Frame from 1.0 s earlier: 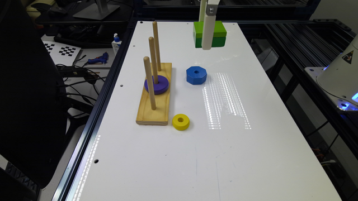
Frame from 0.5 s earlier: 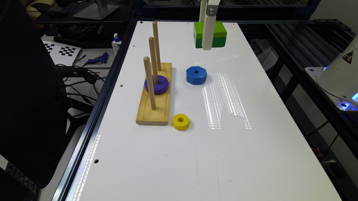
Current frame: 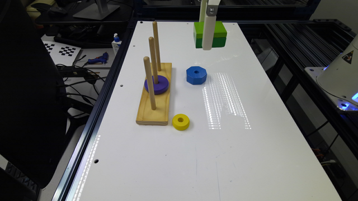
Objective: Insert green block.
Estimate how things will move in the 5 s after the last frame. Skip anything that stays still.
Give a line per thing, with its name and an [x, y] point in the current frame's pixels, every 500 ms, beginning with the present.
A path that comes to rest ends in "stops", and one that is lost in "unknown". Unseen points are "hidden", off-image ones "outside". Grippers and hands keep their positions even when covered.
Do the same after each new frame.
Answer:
green block: [210, 35] [210, 35] [201, 35] [192, 36] [182, 37] [162, 40] [156, 42] [155, 46] [154, 49] [155, 51] [155, 54]
gripper: [207, 36] [206, 36] [201, 36] [187, 39] [181, 38] [164, 41] [159, 43] [159, 45] [158, 49] [158, 52] [159, 53]

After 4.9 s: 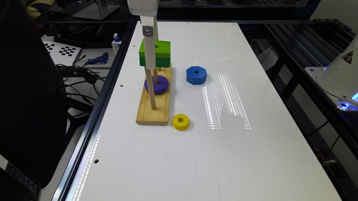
green block: [155, 54] [155, 54] [154, 50] [153, 49] [153, 49] [152, 49] [147, 50] [147, 55] stops
gripper: [159, 53] [159, 53] [158, 49] [158, 48] [158, 48] [156, 48] [151, 49] [152, 54] stops

